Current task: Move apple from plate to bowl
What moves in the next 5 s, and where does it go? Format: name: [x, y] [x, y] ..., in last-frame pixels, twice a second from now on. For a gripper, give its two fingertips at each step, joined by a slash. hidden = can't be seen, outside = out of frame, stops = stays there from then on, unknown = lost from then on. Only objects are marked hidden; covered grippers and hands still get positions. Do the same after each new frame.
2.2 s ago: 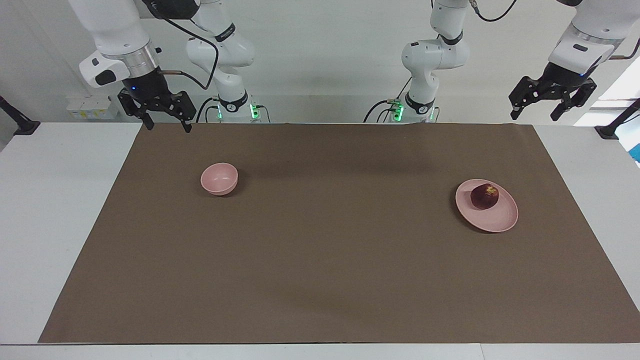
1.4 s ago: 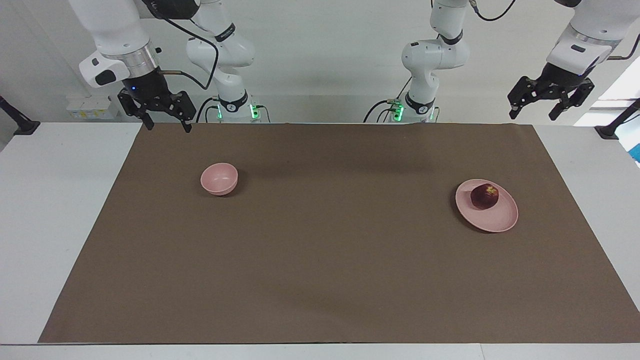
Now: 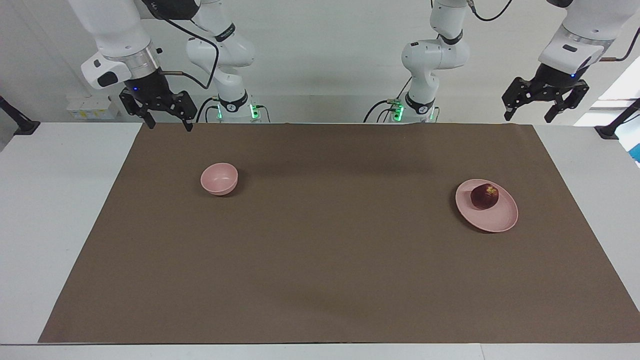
dark red apple: [485, 196] [485, 196] [485, 196] [485, 196] [484, 197] [486, 199] [469, 201] [428, 197] [381, 190] [367, 185] [360, 176]
robot's left gripper: [510, 118]/[547, 120] [503, 152]/[537, 154] [494, 179]/[526, 180] [479, 197]/[508, 198] [473, 200]/[499, 200] [480, 204]/[498, 205] [475, 204]/[491, 205] [425, 200]/[440, 202] [379, 193]/[394, 195] [365, 188]/[380, 190] [356, 178]/[370, 180]
robot's right gripper: [154, 126]/[189, 129] [167, 127]/[201, 129] [200, 133]/[229, 137] [237, 146]/[262, 153] [275, 157]/[295, 169] [303, 164]/[321, 177] [329, 165]/[345, 179] [341, 164]/[355, 179] [350, 163]/[363, 180] [350, 169]/[361, 187] [350, 174]/[360, 193]

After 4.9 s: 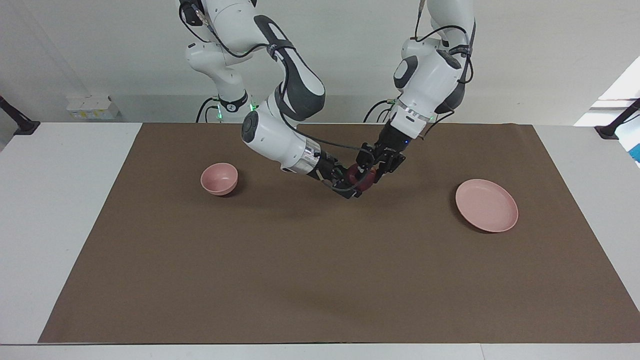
dark red apple: [360, 177] [360, 174] [360, 173] [359, 172] [348, 170] [327, 172] [295, 177] [261, 186] [232, 186] [210, 178] [206, 174]
robot's left gripper: [359, 180]/[373, 182] [356, 177]/[370, 180] [352, 173]/[373, 177] [378, 176]/[403, 179] [430, 182]/[459, 186] [472, 168]/[507, 172] [492, 141]/[529, 145] [494, 142]/[531, 145] [495, 141]/[532, 144] [505, 129]/[542, 132] [496, 127]/[533, 130]
robot's right gripper: [348, 174]/[359, 193] [354, 175]/[363, 190] [355, 175]/[363, 190] [355, 176]/[363, 190] [341, 175]/[351, 188] [318, 179]/[331, 189] [284, 185]/[302, 192] [253, 196]/[274, 198] [222, 196]/[245, 195] [198, 185]/[222, 185] [197, 181]/[218, 180]

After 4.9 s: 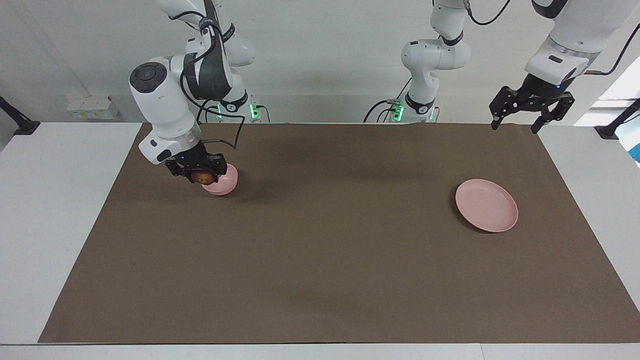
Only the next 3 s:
dark red apple: [204, 173] [216, 176] [218, 180] stops
robot's right gripper: [195, 182]/[217, 181] [207, 182]/[227, 181] [210, 185]/[231, 184] [199, 178]/[227, 177] [181, 163]/[213, 163] [175, 143]/[209, 144] [153, 131]/[188, 134]

